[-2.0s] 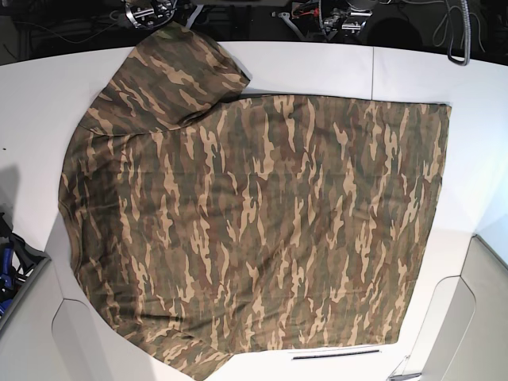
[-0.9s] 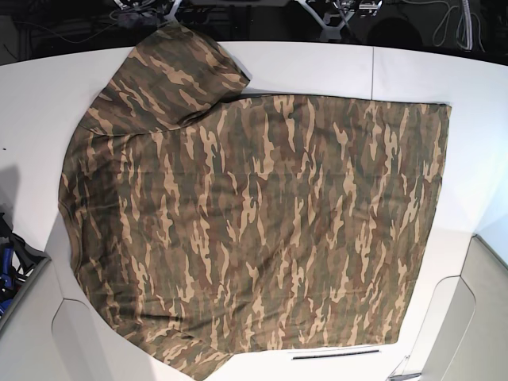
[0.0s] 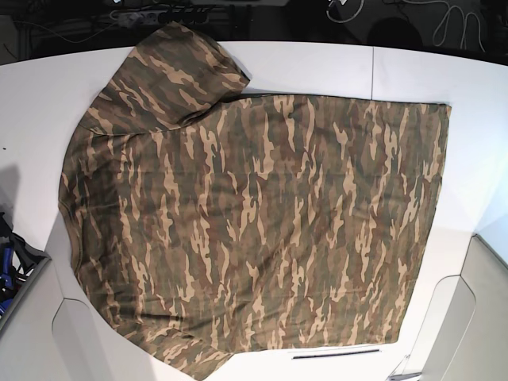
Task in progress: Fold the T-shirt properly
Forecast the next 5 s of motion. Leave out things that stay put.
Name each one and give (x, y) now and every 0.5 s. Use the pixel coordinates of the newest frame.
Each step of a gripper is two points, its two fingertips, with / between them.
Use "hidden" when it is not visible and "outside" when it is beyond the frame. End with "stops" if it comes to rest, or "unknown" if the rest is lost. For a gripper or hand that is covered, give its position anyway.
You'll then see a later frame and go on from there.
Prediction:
camouflage T-shirt: (242, 208) (242, 208) (242, 208) (242, 208) (242, 208) (242, 208) (242, 208) (242, 208) (242, 208) (242, 213) (241, 239)
robot's left gripper: outside (361, 1)/outside (412, 47)/(401, 44) (426, 71)/(403, 64) (442, 91)/(415, 81) (454, 102)/(429, 97) (475, 121)/(451, 122) (451, 119)/(429, 120) (423, 118)/(403, 115) (411, 128)/(409, 128) (432, 181)/(430, 181)
robot's right gripper: outside outside (155, 49)/(138, 57) (106, 76)/(82, 80) (118, 69)/(97, 72) (145, 66)/(124, 67) (147, 73)/(127, 74) (151, 73)/(131, 73) (159, 73)/(140, 73) (149, 85)/(149, 85) (120, 161)/(119, 161)

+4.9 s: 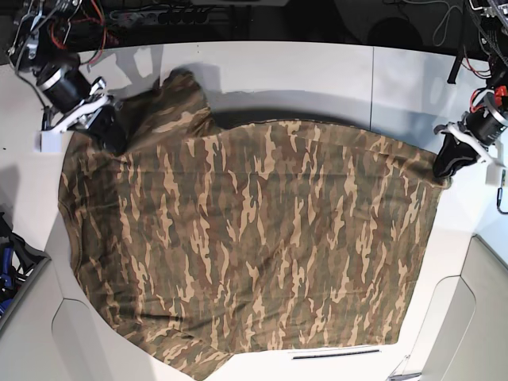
camouflage T-shirt: (241, 232) (242, 267) (242, 269) (242, 272) (242, 273) (242, 273) (242, 273) (242, 273) (242, 258) (241, 228) (241, 202)
robot's left gripper: (434, 172)/(432, 172) (438, 218)/(436, 218) (426, 250)/(423, 250) (429, 252)/(417, 254) (456, 238)/(439, 249) (448, 210)/(431, 221) (426, 208)/(410, 219) (401, 217)/(398, 219) (410, 225)/(408, 225) (421, 182)/(419, 182) (428, 147)/(426, 147)
robot's right gripper: (123, 145)/(122, 145) (107, 226)/(106, 226) (108, 275)/(108, 275) (127, 282)/(111, 275) (82, 285)/(67, 276) (60, 224)/(44, 211) (78, 216)/(61, 201) (90, 225)/(83, 221) (80, 217)/(79, 216) (75, 166)/(74, 165) (76, 129)/(75, 129)

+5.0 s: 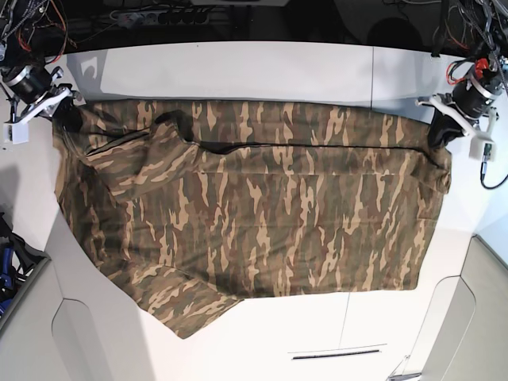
camouflage T-shirt: (241, 202) (237, 176) (233, 170) stops
robot's left gripper: (428, 147)/(426, 147) (420, 112)/(418, 112) (412, 99)/(409, 99) (427, 100)/(410, 97) (490, 129)/(474, 130) (500, 185)/(480, 186) (468, 209)/(446, 214) (441, 222)/(421, 229) (421, 226)/(401, 233) (416, 226)/(406, 230) (412, 235)/(410, 236)
robot's right gripper: (76, 129)/(75, 129) (67, 104)/(66, 104) (55, 101)/(54, 101) (50, 101)/(37, 96) outside (11, 209)/outside (46, 244)/(34, 236) (64, 233)/(52, 225) (91, 239)/(79, 231) (101, 234)/(100, 233) (105, 231)/(104, 231)

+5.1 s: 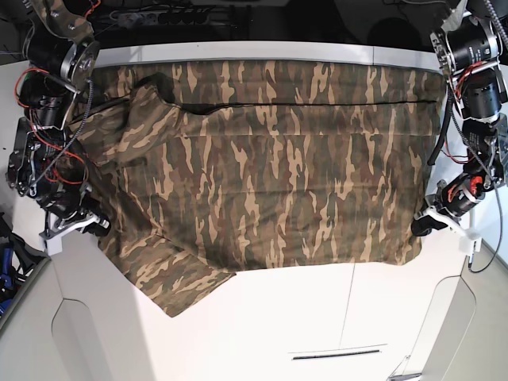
camouflage T-shirt: (235, 167) (236, 159) (229, 135) (225, 128) stops
robot's left gripper: (414, 237)/(413, 237) (420, 228)/(419, 228) (426, 198)/(424, 197) (420, 170)/(419, 169) stops
robot's right gripper: (105, 233)/(104, 232) (81, 227)/(80, 227) (63, 191)/(62, 191) (59, 170)/(58, 169) (55, 190)/(41, 185) (80, 237)/(64, 230) (141, 229)/(124, 225) (134, 235)/(127, 233) (85, 245)/(69, 240) (99, 226)/(84, 221) (136, 230)/(120, 225)

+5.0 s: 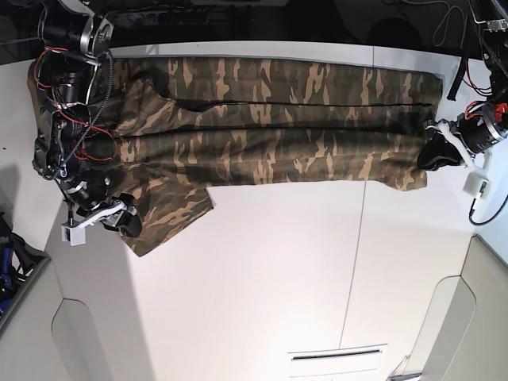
camouflage T-shirt: (225, 128) (226, 126) (230, 118) (233, 110) (235, 104) (235, 104) (235, 103) (235, 103) (235, 105) stops
robot's left gripper: (419, 168)/(418, 168) (419, 169)/(418, 168) (431, 160)/(430, 159) (433, 139)/(432, 138) (433, 122)/(431, 121) (443, 131)/(427, 122) (470, 142)/(451, 134) (451, 124)/(430, 120) (449, 113)/(427, 110) (440, 107)/(418, 103) (408, 108)/(390, 102)
robot's right gripper: (136, 230)/(120, 225) (139, 220)/(139, 220) (101, 191)/(101, 190) (77, 157)/(76, 157) (75, 119)/(74, 119) (71, 125)/(53, 122) (17, 143)/(17, 143) (77, 125)/(77, 125) (83, 122)/(83, 122) stops

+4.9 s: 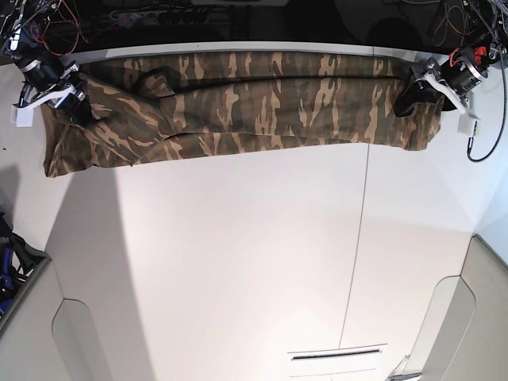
camouflage T-shirt: (234, 106) (244, 116) (254, 127) (240, 126) (213, 121) stops
robot's left gripper: (410, 108)/(388, 101) (402, 121)/(399, 120) (430, 166)/(426, 166) (403, 175)/(400, 173) (311, 148)/(307, 145) (287, 147)/(265, 129) (272, 143)/(251, 125) (273, 141)/(252, 123) (273, 141)/(252, 123) (277, 140)/(256, 122) (277, 140)/(256, 122)
robot's right gripper: (86, 122)/(86, 122) (87, 124)/(87, 124) (67, 141)/(61, 138) (62, 143)/(56, 140) (62, 143)/(56, 140) (66, 138)/(50, 131) (66, 131)/(50, 124) (90, 126)/(77, 119) (93, 123)/(78, 116) (90, 129)/(73, 123) (93, 126)/(75, 121)

